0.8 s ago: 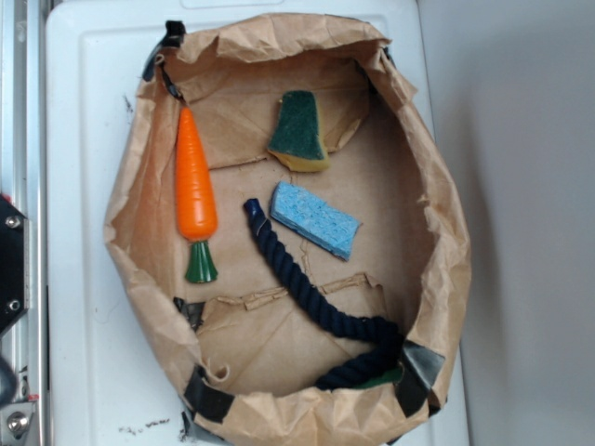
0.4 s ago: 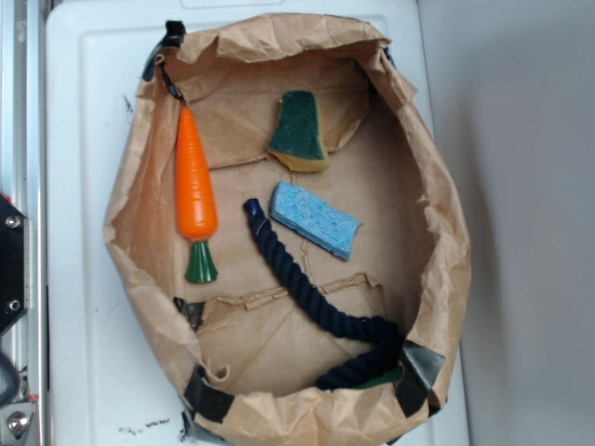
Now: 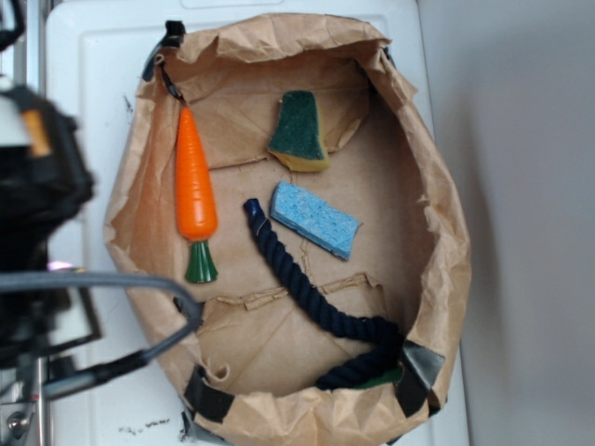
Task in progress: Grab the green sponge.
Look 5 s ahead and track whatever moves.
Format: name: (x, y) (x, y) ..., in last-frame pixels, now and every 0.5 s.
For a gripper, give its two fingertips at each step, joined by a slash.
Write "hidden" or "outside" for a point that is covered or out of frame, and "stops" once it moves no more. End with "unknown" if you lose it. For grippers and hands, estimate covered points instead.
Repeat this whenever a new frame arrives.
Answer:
black robot gripper: (61, 333)/(45, 243) (128, 319)/(105, 229) (195, 305)/(165, 214) (278, 299)/(230, 210) (357, 279)/(271, 201) (359, 246)/(274, 179) (371, 234)/(287, 171) (374, 227)/(291, 166) (335, 190)/(243, 134) (334, 168)/(238, 122) (344, 166)/(255, 125)

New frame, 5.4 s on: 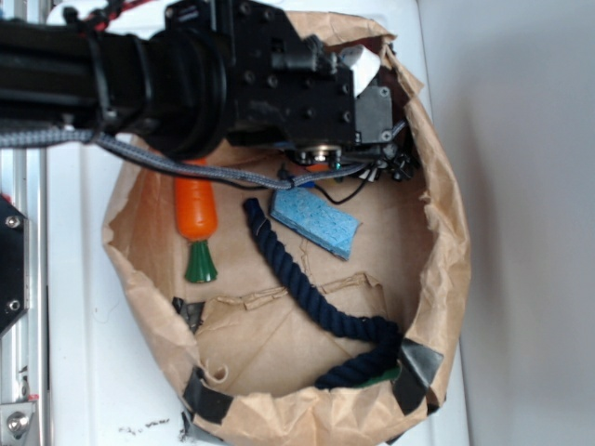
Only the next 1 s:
black robot gripper: (348, 165)/(266, 128) (320, 166)/(281, 147) (305, 188)/(264, 161)

